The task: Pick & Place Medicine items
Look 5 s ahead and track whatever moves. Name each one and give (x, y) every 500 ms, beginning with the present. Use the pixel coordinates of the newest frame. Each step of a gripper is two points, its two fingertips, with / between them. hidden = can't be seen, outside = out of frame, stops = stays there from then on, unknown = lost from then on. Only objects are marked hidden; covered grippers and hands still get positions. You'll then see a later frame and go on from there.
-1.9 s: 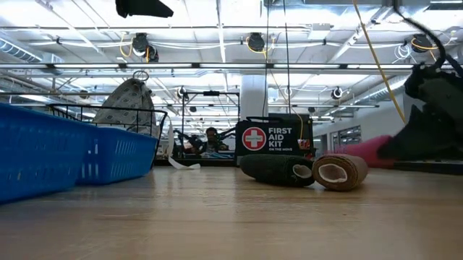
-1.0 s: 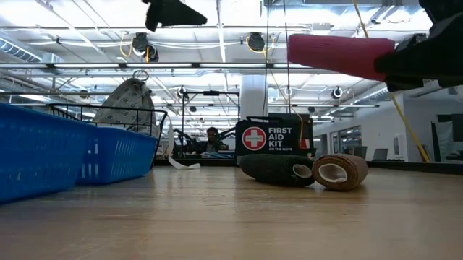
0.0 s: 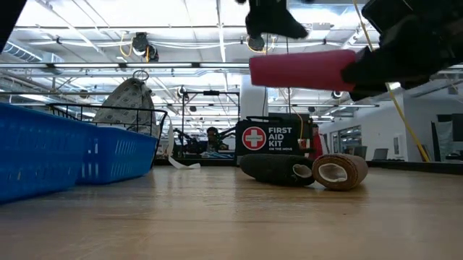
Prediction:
pink bandage roll: (303, 70) (297, 58) (291, 36) (287, 40) hidden hidden (27, 69) (23, 139) stops
robot's left gripper: (308, 36)/outside (302, 54)/(310, 14) (296, 58)/(302, 26) (293, 53)/(296, 45) outside outside outside outside outside outside outside/(37, 111)
robot's right gripper: (337, 91)/(330, 95) (330, 78)/(323, 82) (322, 57)/(315, 62) (323, 59)/(314, 68) (326, 53)/(316, 64) (329, 47)/(319, 58) (333, 44)/(323, 57) stops

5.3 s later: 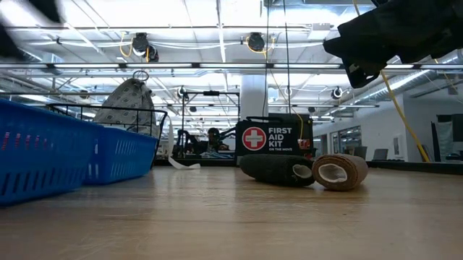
tan bandage roll: (340, 172) (340, 172) (340, 172) (339, 171) (331, 162) (313, 151) (306, 157) (302, 161) (300, 165) (300, 165) (292, 132)
robot's left gripper: (22, 74)/(56, 36) outside outside outside (188, 13)/outside (188, 13)/outside (188, 13)/outside (188, 13)/outside (188, 15)/outside (188, 15)/outside (188, 8)/outside
robot's right gripper: (334, 45)/(325, 56) (338, 62)/(328, 72) (336, 63)/(327, 71) (356, 125)/(336, 127) (357, 189)/(328, 175) (336, 173)/(318, 166) (351, 193)/(335, 185) (325, 177)/(321, 174) (321, 174)/(321, 174) (320, 172)/(322, 175) (316, 148)/(316, 148)

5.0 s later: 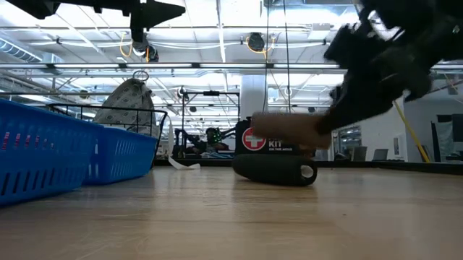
tan bandage roll: (292, 130) (317, 100) (307, 128) (297, 124) (293, 105) (289, 98) (299, 93) (334, 69) (333, 25) (332, 15) (333, 15)
robot's left gripper: (188, 8)/outside (191, 23)/outside (247, 41)/(255, 21) (302, 85)/(315, 52) (295, 108)/(310, 91) (278, 114)/(289, 97) (283, 107)/(286, 103) (333, 74)/(337, 70) (326, 31)/(329, 26) (327, 25)/(331, 20) (329, 24)/(332, 19)
robot's right gripper: (316, 142)/(315, 142) (344, 115)/(340, 114) (333, 141)/(330, 139) (323, 139)/(321, 137) (320, 124)/(318, 122) (316, 113)/(314, 112) (319, 116)/(314, 114) (344, 77)/(334, 84) (366, 57)/(355, 67) (370, 23)/(356, 37) (367, 13)/(354, 26)

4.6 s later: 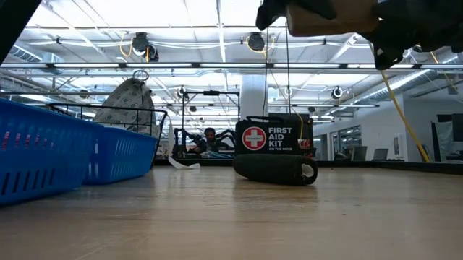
tan bandage roll: (332, 15) (333, 14) (330, 11) (325, 29) (320, 48) (297, 44) (289, 40) hidden hidden hidden hidden
robot's left gripper: (328, 25)/(331, 20) (329, 25)/(332, 20) (318, 23)/(323, 15) outside outside (278, 3)/outside (286, 56)/(295, 31) (287, 54)/(292, 40) (239, 13)/(243, 9) outside outside
robot's right gripper: (370, 19)/(356, 34) (366, 13)/(354, 25) (358, 20)/(356, 22) (352, 25)/(350, 27) (347, 47)/(346, 48) (326, 50)/(325, 51) (316, 45)/(314, 47) (318, 38)/(314, 42) (331, 33)/(319, 44) (328, 9)/(317, 22) outside/(315, 2)

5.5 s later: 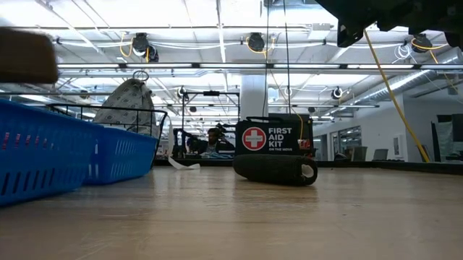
tan bandage roll: (16, 55) (18, 89) (20, 117) (18, 118) hidden hidden hidden hidden hidden hidden hidden
black bandage roll: (275, 169) (275, 169) (275, 169) (275, 169) (275, 169) (275, 169) (273, 170) (272, 166) (274, 126) (280, 99) (274, 92)
robot's left gripper: outside outside outside outside (22, 94)/(54, 65) (142, 5)/outside (165, 28)/(177, 7) (168, 31)/(180, 11) (171, 37)/(186, 17) (228, 15)/outside (273, 63)/(283, 36)
robot's right gripper: outside/(315, 2) outside/(315, 2) outside/(315, 2) outside/(316, 3) outside/(316, 7) (314, 53)/(310, 62) (286, 165)/(288, 167) (286, 189)/(291, 185) (291, 151)/(290, 151) (303, 122)/(300, 124) (289, 114)/(287, 117)

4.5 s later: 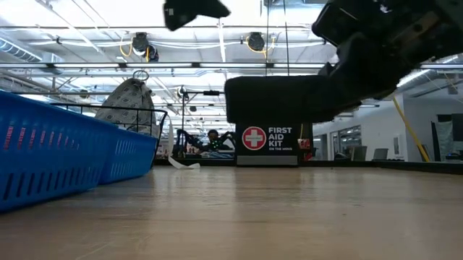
black bandage roll: (280, 99) (274, 92) (268, 86) (205, 83) (103, 82) (23, 82) (28, 86) (37, 92) (42, 94) stops
robot's left gripper: (228, 15)/outside (273, 63)/(283, 36) (268, 99)/(281, 81) (252, 76)/(255, 72) (111, 26)/(117, 21) outside/(9, 90) outside/(37, 108) (35, 51)/(72, 23) outside (113, 27)/(117, 12) (117, 47)/(102, 27)
robot's right gripper: (303, 122)/(300, 124) (289, 114)/(287, 117) (287, 105)/(284, 108) (298, 107)/(289, 115) (304, 49)/(294, 61) (319, 30)/(305, 44) (319, 30)/(305, 44) (320, 31)/(306, 45) outside outside outside

